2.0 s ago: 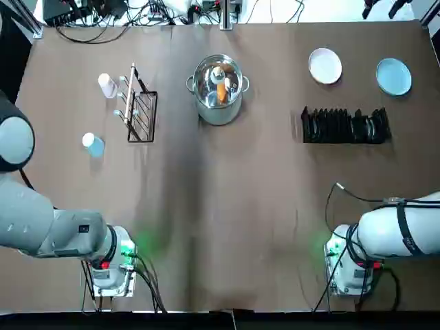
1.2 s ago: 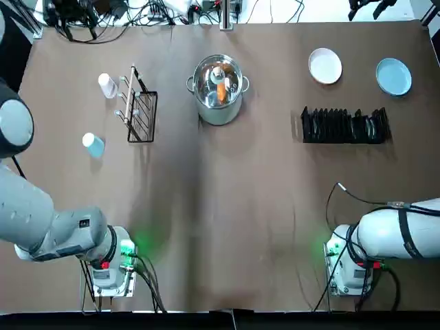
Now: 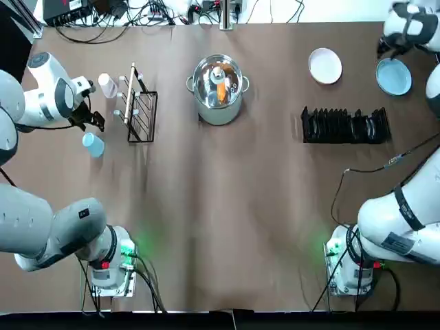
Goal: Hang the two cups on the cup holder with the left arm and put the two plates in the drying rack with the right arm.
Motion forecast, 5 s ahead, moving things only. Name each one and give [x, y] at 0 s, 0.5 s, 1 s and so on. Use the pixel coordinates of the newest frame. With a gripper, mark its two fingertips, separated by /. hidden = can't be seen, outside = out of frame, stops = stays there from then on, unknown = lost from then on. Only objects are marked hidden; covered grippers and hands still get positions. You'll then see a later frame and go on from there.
light blue cup: [93, 144] [93, 144] [93, 144] [93, 144] [94, 140] [95, 118] [97, 95] [103, 89] [110, 88] [114, 87] [117, 87]
light blue plate: [394, 76] [394, 76] [394, 76] [393, 77] [387, 75] [381, 61] [383, 60] [388, 93] [390, 110] [381, 117] [375, 119]
left gripper: [85, 131]/[103, 131] [83, 135]/[101, 135] [81, 139]/[99, 139] [81, 142]/[97, 142] [83, 137]/[98, 138] [85, 114]/[100, 115] [86, 92]/[102, 91] [93, 87]/[108, 85] [100, 86]/[115, 84] [105, 86]/[120, 82] [109, 86]/[124, 82]
right gripper: [379, 58]/[392, 59] [387, 70]/[398, 72] [394, 81]/[404, 84] [401, 89]/[407, 92] [400, 84]/[403, 86] [398, 60]/[401, 62] [401, 51]/[404, 51] [403, 75]/[406, 76] [398, 91]/[401, 91] [384, 98]/[388, 98] [378, 100]/[382, 100]

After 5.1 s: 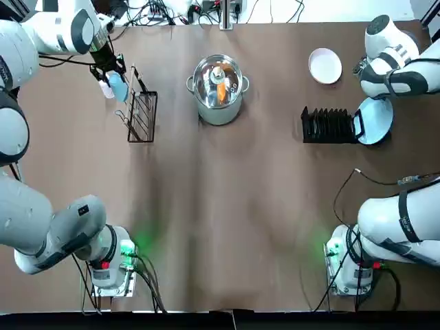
light blue cup: [118, 87] [123, 100] stops
white cup: [108, 85] [108, 85] [108, 85] [108, 85] [107, 85] [107, 85] [108, 79] [111, 68] [115, 56] [118, 62] [119, 68]
white plate: [325, 66] [325, 66] [325, 66] [325, 66] [325, 66] [326, 66] [324, 69] [335, 71] [355, 74] [375, 89] [371, 100]
left gripper: [110, 87]/[124, 82] [107, 86]/[128, 80] [96, 75]/[117, 69] [91, 79]/[110, 78] [95, 85]/[112, 85] [99, 83]/[113, 83] [100, 76]/[114, 76] [102, 66]/[116, 63] [106, 56]/[120, 49] [108, 62]/[123, 55] [110, 68]/[125, 61]
right gripper: [377, 100]/[380, 100] [373, 100]/[381, 102] [368, 84]/[378, 86] [355, 80]/[369, 75] [337, 78]/[349, 81] [329, 79]/[336, 83] [334, 80]/[337, 82] [349, 73]/[352, 75] [373, 64]/[375, 65] [389, 71]/[392, 71] [382, 80]/[386, 80]

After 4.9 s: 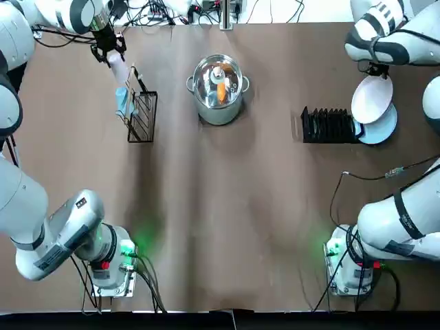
white cup: [119, 67] [120, 69] [122, 77] [122, 81] stops
white plate: [372, 98] [367, 111] [362, 114] [360, 117] [361, 120] stops
left gripper: [110, 67]/[124, 61] [112, 69]/[126, 62] [110, 67]/[127, 59] [106, 61]/[126, 53] [101, 47]/[122, 43] [99, 30]/[122, 30] [92, 18]/[116, 18] [90, 20]/[114, 18] stops
right gripper: [383, 78]/[386, 78] [376, 91]/[380, 91] [371, 93]/[374, 93] [364, 95]/[370, 96] [357, 95]/[367, 93] [352, 85]/[362, 79] [343, 58]/[356, 54] [341, 35]/[362, 33] [343, 31]/[368, 28] [346, 37]/[372, 33] [350, 42]/[376, 37]

